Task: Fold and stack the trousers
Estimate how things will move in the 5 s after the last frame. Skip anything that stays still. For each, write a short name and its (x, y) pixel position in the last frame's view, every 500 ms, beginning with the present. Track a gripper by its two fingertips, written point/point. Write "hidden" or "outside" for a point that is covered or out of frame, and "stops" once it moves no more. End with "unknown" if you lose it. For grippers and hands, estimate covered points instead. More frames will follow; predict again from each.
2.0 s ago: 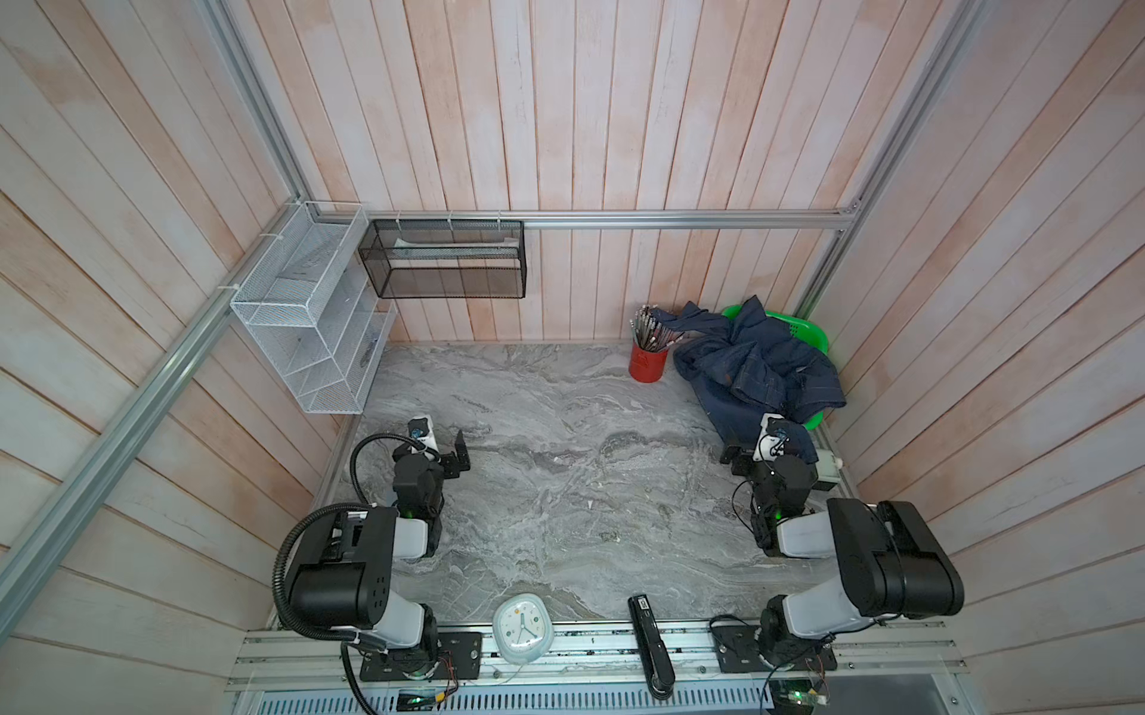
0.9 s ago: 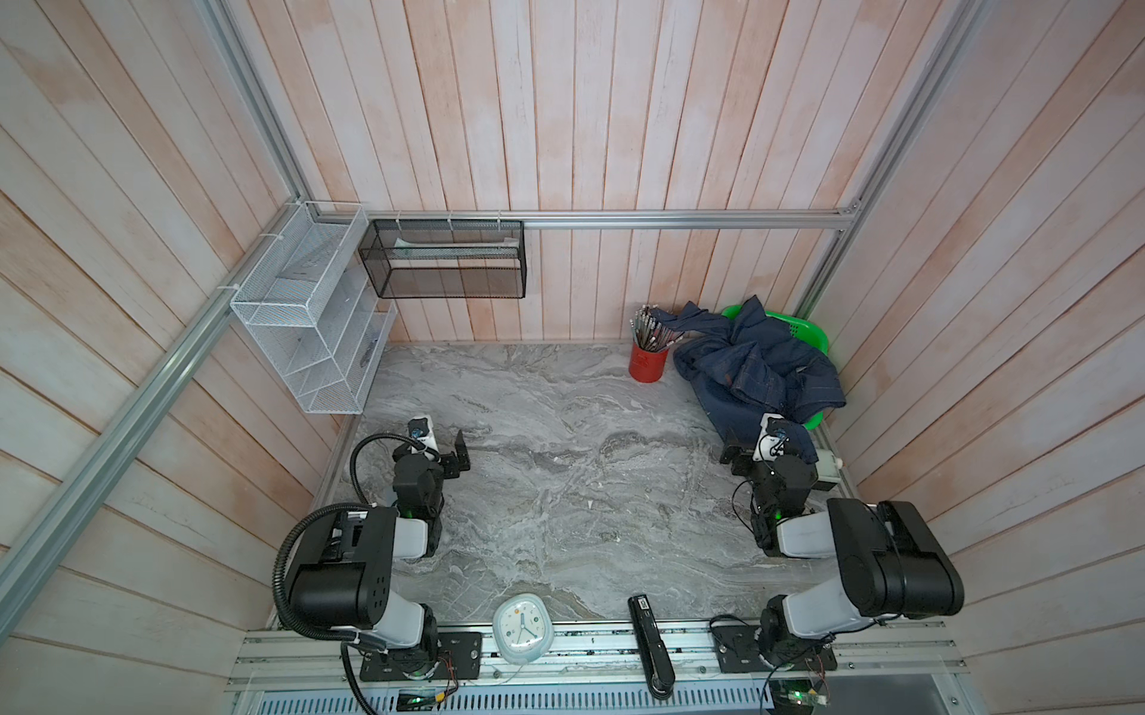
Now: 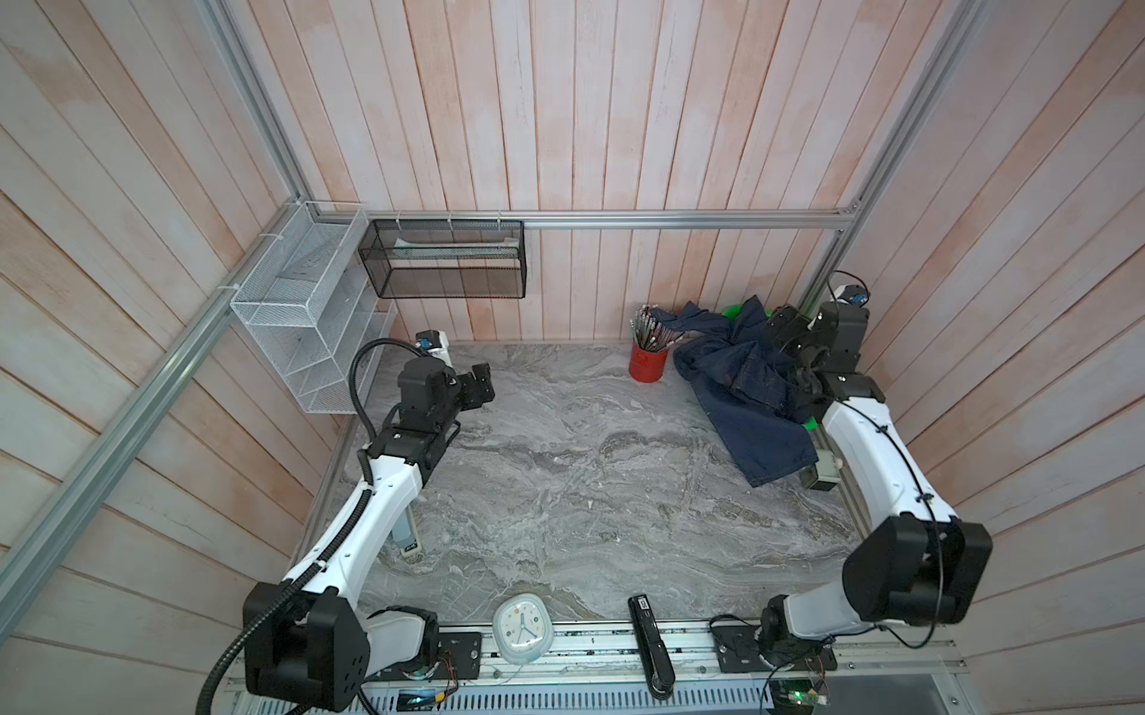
dark blue jeans: (753, 379) (753, 379) (753, 379) (751, 377) (756, 362) (776, 324) (803, 293) (832, 284) (853, 289) (835, 301) (810, 313)
robot's left gripper: (450, 376)/(491, 368) (495, 412)/(538, 408) (503, 409)/(545, 406) (505, 407)/(540, 406) (507, 403)/(546, 403) (558, 403)/(599, 416) (652, 426)/(686, 459) (701, 411)/(738, 442) (647, 384)/(648, 385) (545, 339)/(549, 341) (650, 407)/(670, 427)
robot's right gripper: (776, 310)/(813, 335) (748, 326)/(778, 351) (723, 348)/(753, 371) (737, 360)/(737, 360) (807, 254)/(808, 255) (830, 175)/(830, 175) (873, 138)/(873, 138) (944, 99)/(944, 99) (1007, 102)/(1007, 103) (928, 137)/(928, 137) (894, 162)/(894, 161)

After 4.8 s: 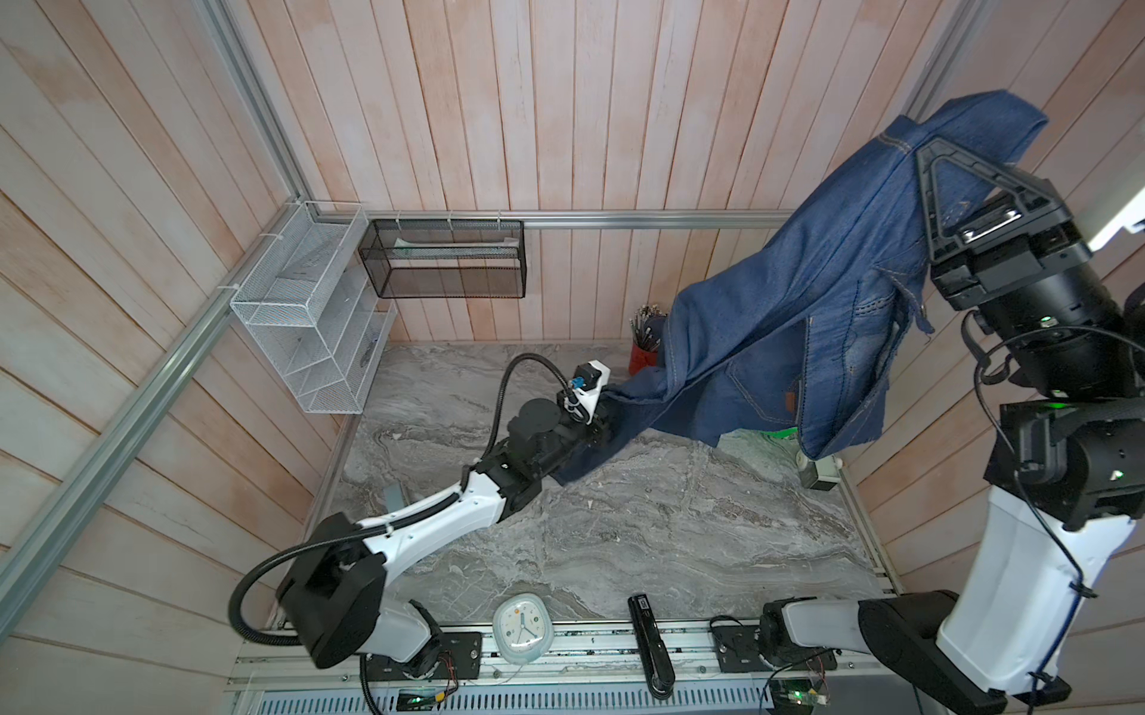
dark blue jeans: (816, 309) (804, 317) (793, 325) (776, 330) (703, 366) (646, 398) (620, 414) (606, 437) (608, 469) (608, 488) (608, 488)
robot's left gripper: (618, 389)/(627, 395) (657, 396)/(688, 434) (688, 391)/(702, 434) (632, 393)/(633, 394) (482, 345)/(483, 346) (474, 436)/(475, 437) (485, 447)/(486, 448) (484, 362)/(485, 363) (513, 457)/(525, 469) (459, 424)/(496, 437) (482, 445)/(517, 452)
robot's right gripper: (918, 146)/(918, 145) (878, 166)/(878, 166) (854, 163)/(854, 162) (885, 180)/(885, 180) (872, 235)/(873, 235) (805, 365)/(805, 365) (791, 404)/(792, 404) (770, 342)/(771, 342) (750, 467)/(763, 477) (753, 451)/(785, 481) (751, 476)/(767, 495)

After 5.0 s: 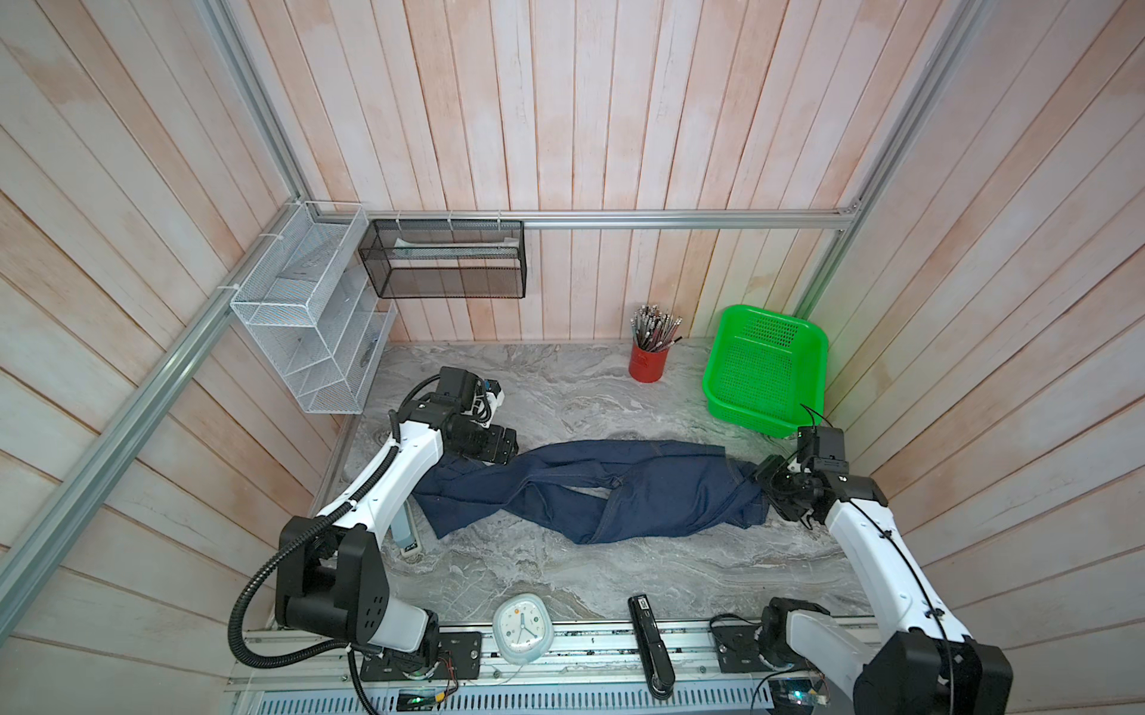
dark blue jeans: (608, 488) (610, 484) (621, 489) (633, 494) (644, 495) (590, 468) (565, 477) (562, 477) (561, 477) (559, 478) (595, 473)
robot's left gripper: (482, 445)/(517, 452) (479, 446)/(514, 453) (466, 425)/(504, 430) (455, 448)/(495, 447) (476, 468)/(477, 468) (429, 381)/(431, 381) (428, 432)/(429, 431) (411, 430)/(412, 430) (406, 430)/(407, 430) (406, 430)/(407, 429) (387, 423)/(388, 423)
robot's right gripper: (750, 476)/(768, 495) (769, 460)/(769, 460) (761, 539)/(773, 556) (775, 458)/(799, 486) (779, 473)/(802, 500) (766, 446)/(786, 471) (723, 438)/(742, 456) (667, 437)/(687, 449) (658, 432)/(675, 441) (661, 443)/(671, 447) (712, 402)/(712, 402)

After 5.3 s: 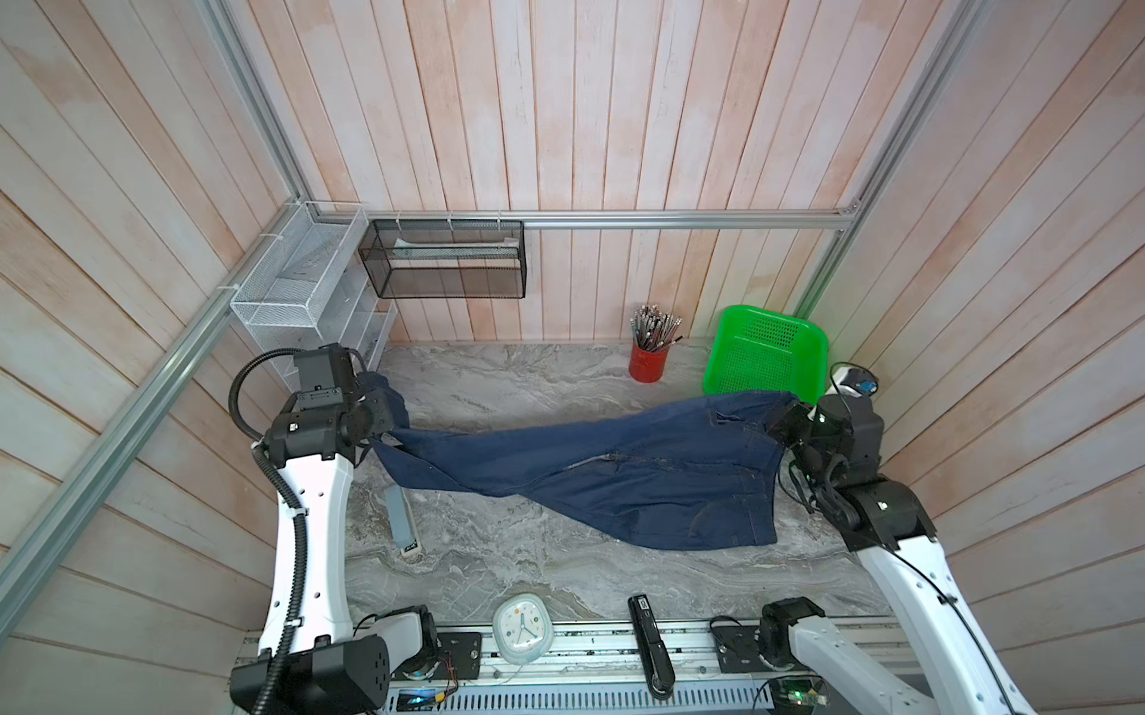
dark blue jeans: (623, 468) (648, 484) (674, 500) (689, 509) (689, 509) (689, 509) (689, 509) (689, 509) (682, 503) (658, 482) (676, 502)
robot's left gripper: (365, 415)/(367, 414) (394, 445)/(421, 437) (433, 468)/(460, 462) (466, 487)/(504, 481) (448, 526)/(477, 492) (434, 538)/(443, 512) (430, 502)/(433, 487) (430, 536)/(437, 504) (428, 488)/(428, 487) (312, 419)/(312, 418) (237, 454)/(237, 453)
robot's right gripper: (790, 402)/(790, 402) (837, 427)/(837, 427) (832, 420)/(832, 420) (825, 414)/(825, 414) (813, 412)/(813, 412) (812, 413)/(812, 413) (812, 412)/(812, 412) (811, 412)/(811, 412) (812, 412)/(812, 412) (864, 410)/(864, 410) (927, 421)/(927, 421)

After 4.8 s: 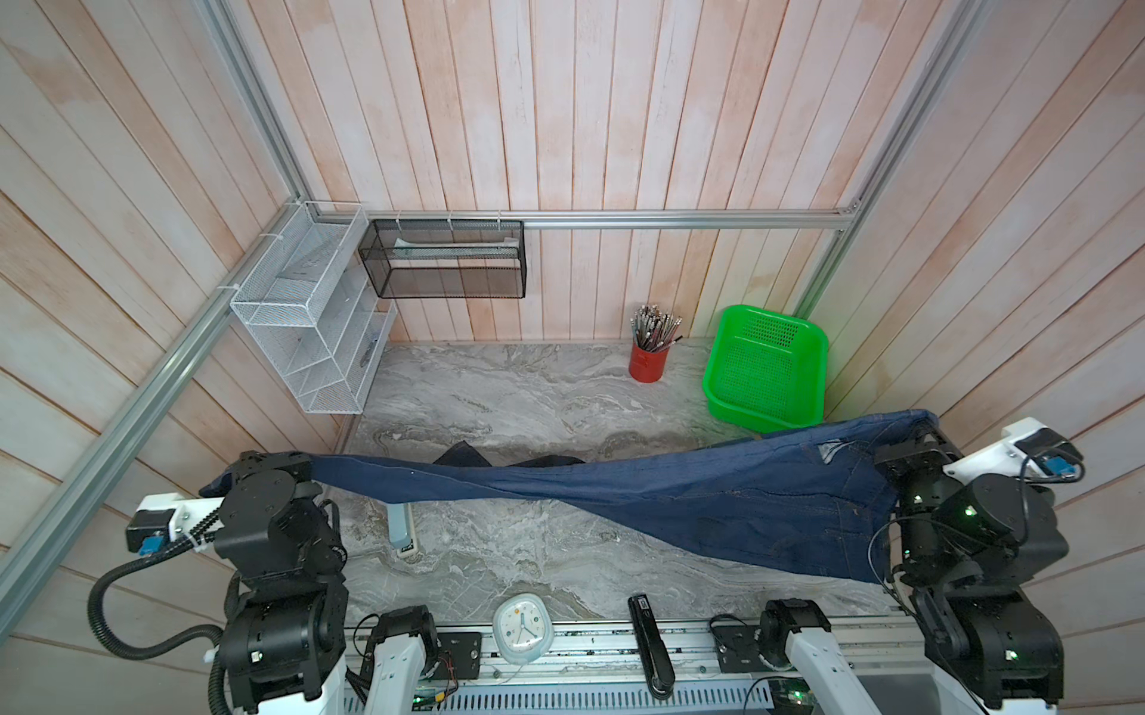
dark blue jeans: (662, 495) (698, 511) (685, 501) (677, 496) (673, 495) (672, 495) (671, 494) (671, 493) (667, 485) (657, 460) (648, 436)
robot's left gripper: (250, 454)/(250, 453) (365, 434)/(365, 433) (408, 473)/(411, 460) (385, 481)/(399, 432) (402, 478)/(413, 435) (400, 488)/(411, 452) (393, 480)/(404, 457) (397, 466)/(401, 461) (390, 458)/(391, 457) (351, 381)/(352, 380) (243, 330)/(244, 329)
robot's right gripper: (922, 419)/(922, 419) (863, 413)/(863, 413) (843, 404)/(843, 404) (835, 407)/(835, 407) (826, 411)/(826, 411) (822, 409)/(822, 409) (821, 409)/(821, 409) (821, 409)/(821, 409) (824, 403)/(824, 403) (845, 378)/(845, 378) (914, 345)/(914, 345)

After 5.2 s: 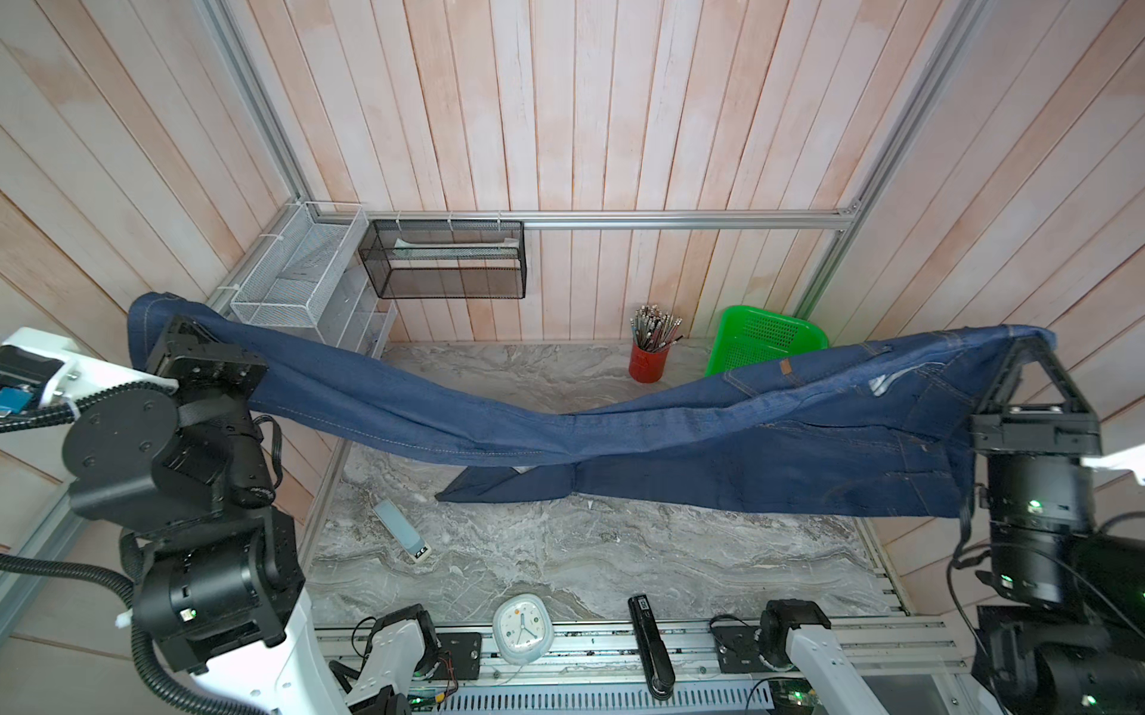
dark blue jeans: (644, 425) (681, 479) (673, 470) (680, 476) stops
robot's left gripper: (187, 315)/(188, 314) (360, 362)/(360, 362) (424, 366)/(425, 366) (414, 384)/(414, 384) (420, 397)/(429, 392) (408, 366)/(433, 352) (472, 497)/(496, 479) (480, 509)/(494, 491) (479, 477)/(480, 476) (502, 424)/(515, 408) (460, 472)/(480, 454)
robot's right gripper: (1021, 331)/(1021, 331) (845, 374)/(845, 374) (837, 403)/(837, 403) (844, 410)/(844, 410) (837, 407)/(838, 408) (817, 357)/(849, 392) (700, 367)/(745, 382) (668, 391)/(713, 399) (673, 387)/(719, 395) (678, 391)/(724, 398) (636, 407)/(677, 404)

